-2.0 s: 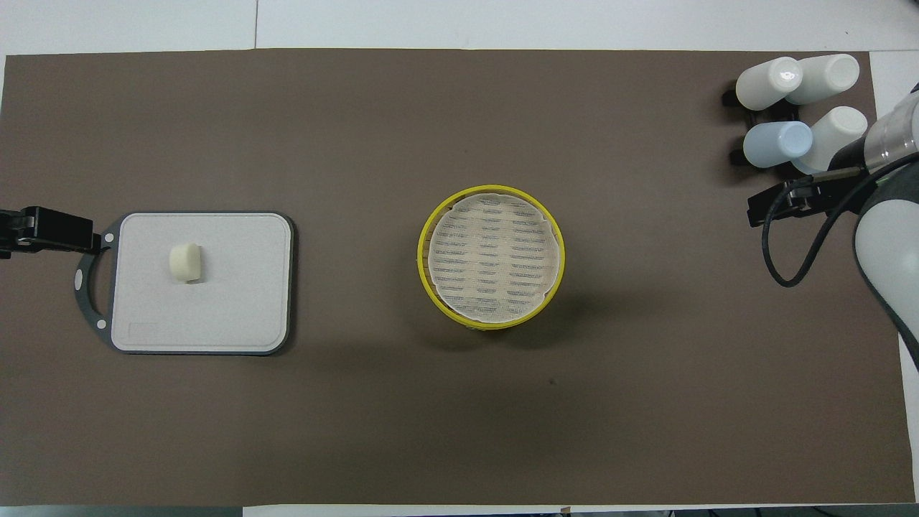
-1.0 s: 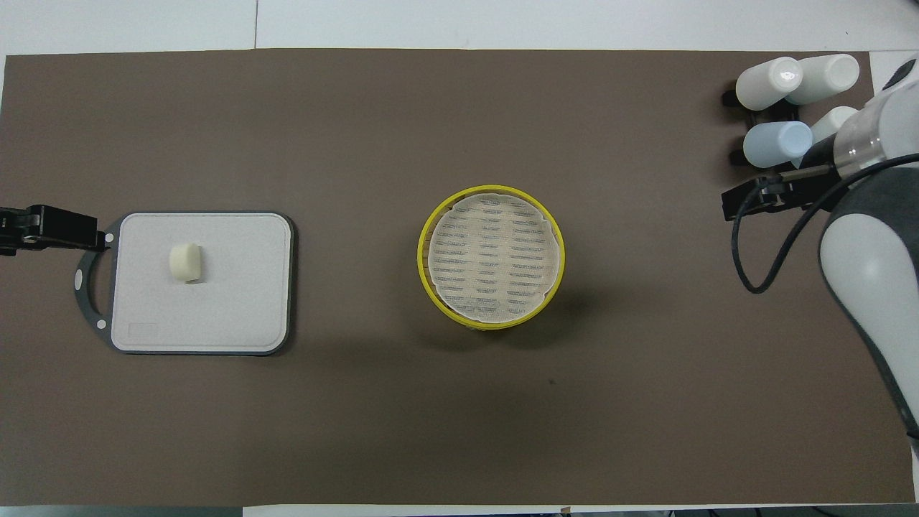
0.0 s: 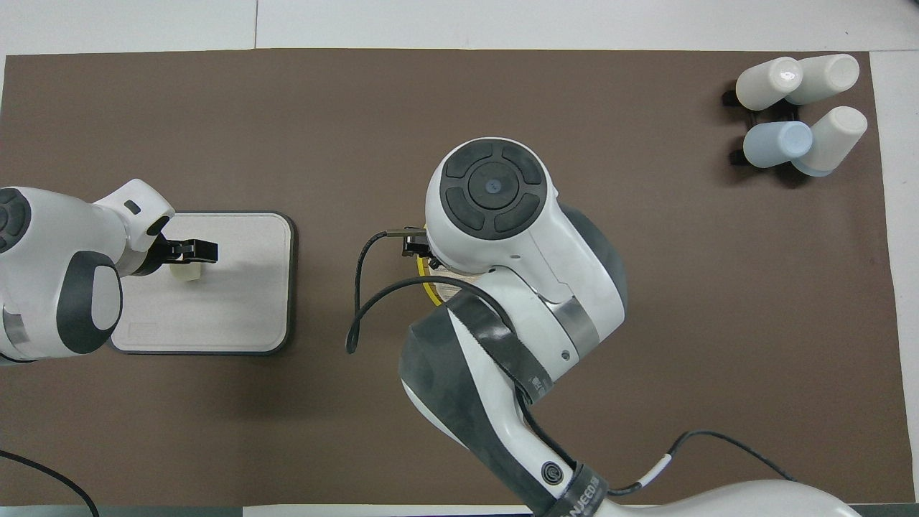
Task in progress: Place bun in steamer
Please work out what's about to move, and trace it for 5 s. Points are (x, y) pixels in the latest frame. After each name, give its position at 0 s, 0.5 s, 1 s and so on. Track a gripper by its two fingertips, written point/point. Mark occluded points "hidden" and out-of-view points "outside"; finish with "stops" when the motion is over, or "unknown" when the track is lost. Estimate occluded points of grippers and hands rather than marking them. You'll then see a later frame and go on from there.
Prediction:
small white bun: (185, 263) (185, 263) (185, 263) (185, 263) (187, 260) (181, 248) (178, 234) (321, 223) (408, 237) hidden hidden
yellow-rimmed woven steamer lid: (491, 256) (491, 256) (491, 256) (491, 256) (491, 256) (493, 256) (495, 256) hidden hidden (684, 138) (678, 140)
robot's left gripper: (212, 254)/(160, 258) (215, 256)/(164, 260) (210, 260)/(160, 264) (198, 262)/(180, 263) (197, 256)/(180, 258) (171, 236)/(151, 239) (203, 219)/(182, 223) (333, 215)/(311, 220) (441, 235)/(421, 237) (481, 266)/(463, 266) (493, 260)/(452, 264)
robot's right gripper: (484, 259)/(423, 256) (450, 257)/(392, 249) (449, 258)/(394, 243) (445, 257)/(393, 243) (439, 261)/(387, 253) (423, 259)/(402, 255) (436, 234)/(430, 233) (507, 181)/(501, 180) (596, 148)/(590, 148) (617, 144)/(611, 144) (609, 148)/(603, 149)

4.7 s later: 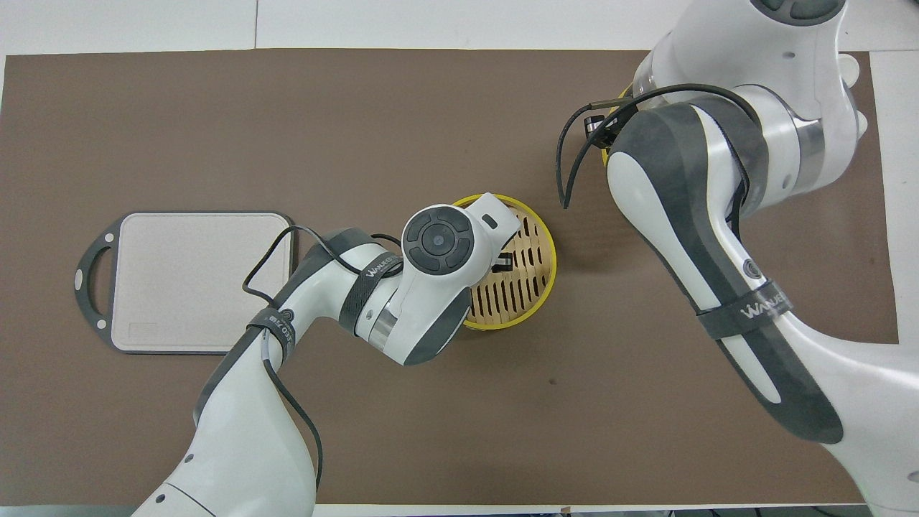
yellow-rimmed woven steamer lid: (681, 139) (676, 140) (662, 148) (555, 208) (498, 238) (496, 243) (495, 250) stops
robot's left gripper: (481, 264)/(462, 264) (498, 261)/(447, 266) (404, 233)/(343, 247) (208, 224)/(141, 236) (146, 230)/(75, 245) (132, 230)/(56, 241) (125, 222)/(46, 231) (132, 222)/(54, 231) (130, 223)/(53, 232) (117, 226)/(40, 233) (118, 226)/(41, 233)
robot's right gripper: (615, 147)/(608, 148) (607, 149)/(601, 149) (587, 152)/(581, 153) (445, 224)/(438, 223) (419, 236)/(413, 236) (425, 244)/(420, 244) (421, 252)/(415, 252) (421, 254)/(416, 254) (435, 249)/(412, 249) (553, 175)/(488, 183) (705, 154)/(633, 178)

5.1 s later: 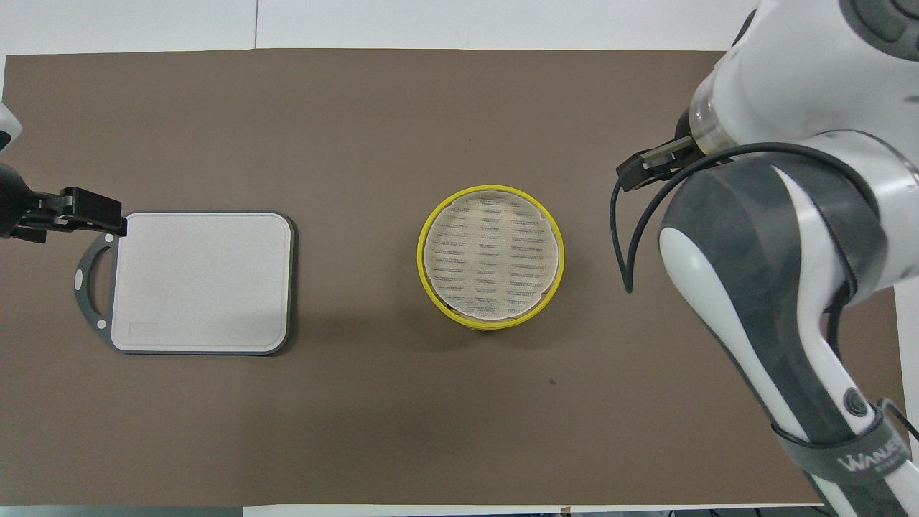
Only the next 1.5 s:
robot's right gripper: (715, 157)/(644, 183) (782, 191)/(711, 208) (803, 185)/(729, 199) (806, 193)/(733, 207)

